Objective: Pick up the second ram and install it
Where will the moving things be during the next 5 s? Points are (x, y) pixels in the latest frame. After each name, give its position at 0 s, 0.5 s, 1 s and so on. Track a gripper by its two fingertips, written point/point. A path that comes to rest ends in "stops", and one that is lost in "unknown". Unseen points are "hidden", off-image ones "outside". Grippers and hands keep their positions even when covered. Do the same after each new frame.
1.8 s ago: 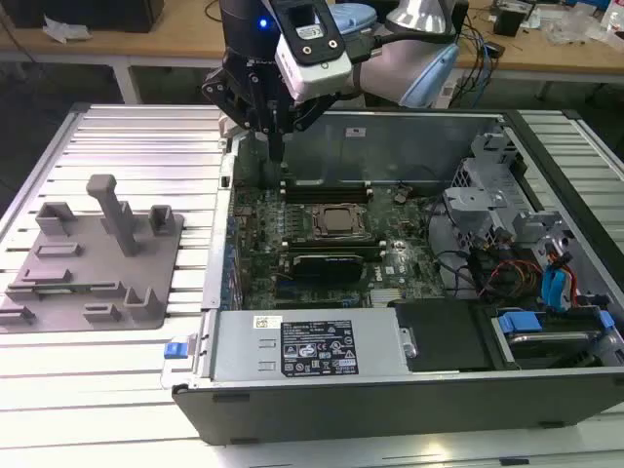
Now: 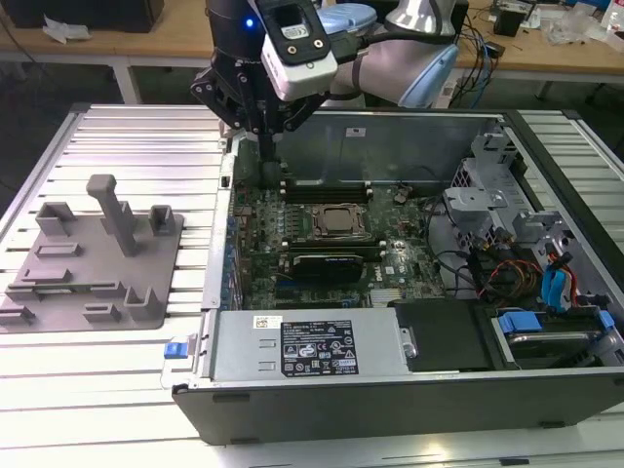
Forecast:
gripper: (266, 173)/(266, 173) (260, 173)/(260, 173) (252, 173)/(252, 173) (242, 173)/(242, 173) (233, 174)/(233, 174) (224, 174)/(224, 174) (216, 174)/(216, 174) (206, 174)/(206, 174) (196, 174)/(196, 174) (185, 174)/(185, 174) (177, 174)/(177, 174)

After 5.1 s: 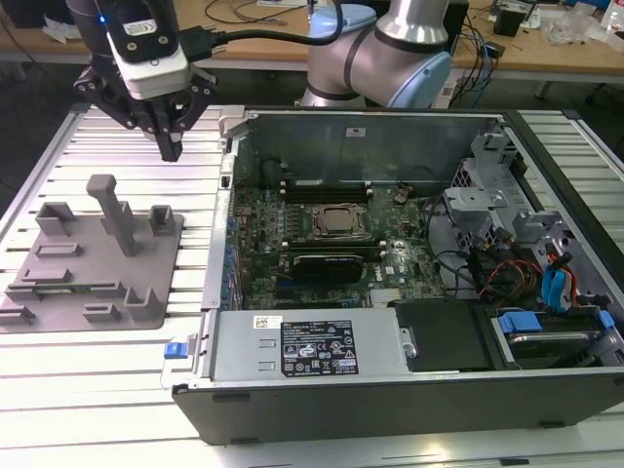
gripper: (176, 174)/(176, 174) (167, 174)/(167, 174) (155, 174)/(155, 174) (142, 174)/(142, 174) (130, 175)/(130, 175) (119, 175)/(119, 175) (108, 175)/(108, 175) (95, 176)/(95, 176) (84, 176)/(84, 176) (71, 177)/(71, 177) (57, 182)/(57, 182)

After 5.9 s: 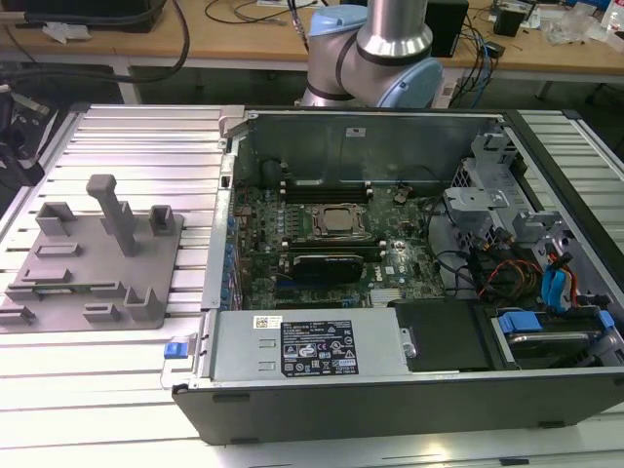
gripper: (42, 199)/(42, 199) (37, 206)/(37, 206) (31, 217)/(31, 217) (28, 228)/(28, 228) (27, 234)/(27, 234) stops

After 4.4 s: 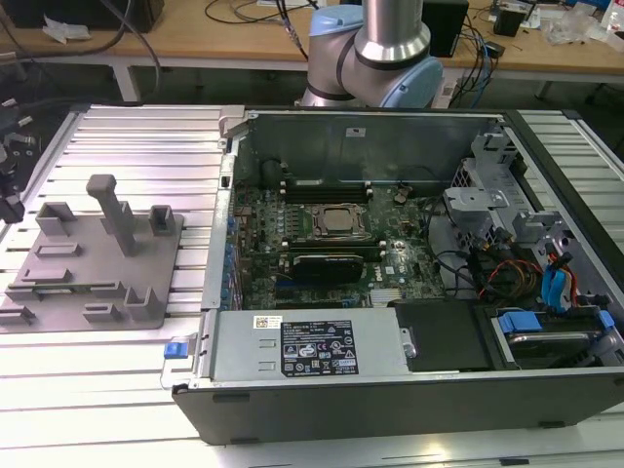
gripper: (25, 234)/(25, 234) (24, 234)/(24, 234) (23, 234)/(23, 234) (21, 234)/(21, 234) (20, 234)/(20, 234) (19, 236)/(19, 236) (19, 239)/(19, 239) (19, 240)/(19, 240) (21, 242)/(21, 242) (23, 245)/(23, 245) (25, 248)/(25, 248)

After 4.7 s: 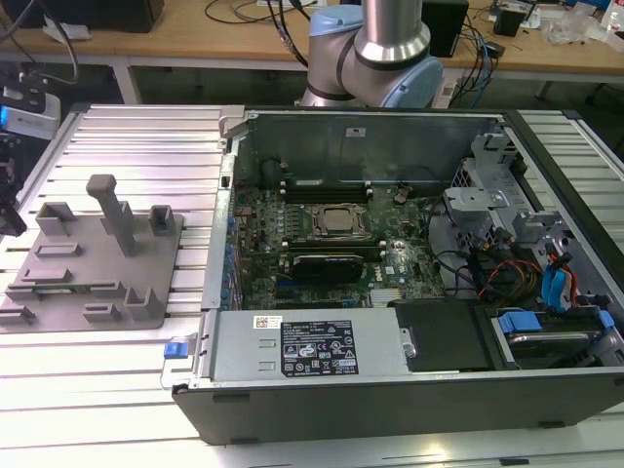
gripper: (24, 246)/(24, 246) (26, 250)/(26, 250) (28, 252)/(28, 252) (29, 254)/(29, 254) (31, 257)/(31, 257) (36, 263)/(36, 263) (38, 266)/(38, 266) (39, 268)/(39, 268) (42, 274)/(42, 274) (45, 277)/(45, 277) (46, 281)/(46, 281)

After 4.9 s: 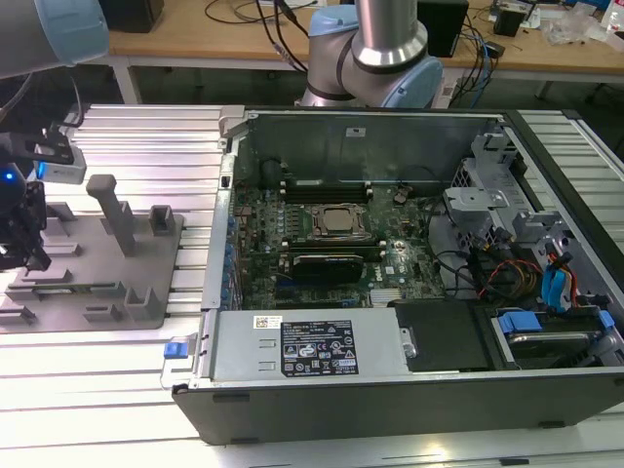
gripper: (46, 280)/(46, 280) (47, 283)/(47, 283) (48, 287)/(48, 287) (51, 293)/(51, 293) (52, 294)/(52, 294) (53, 292)/(51, 297) (55, 293)/(53, 301) stops

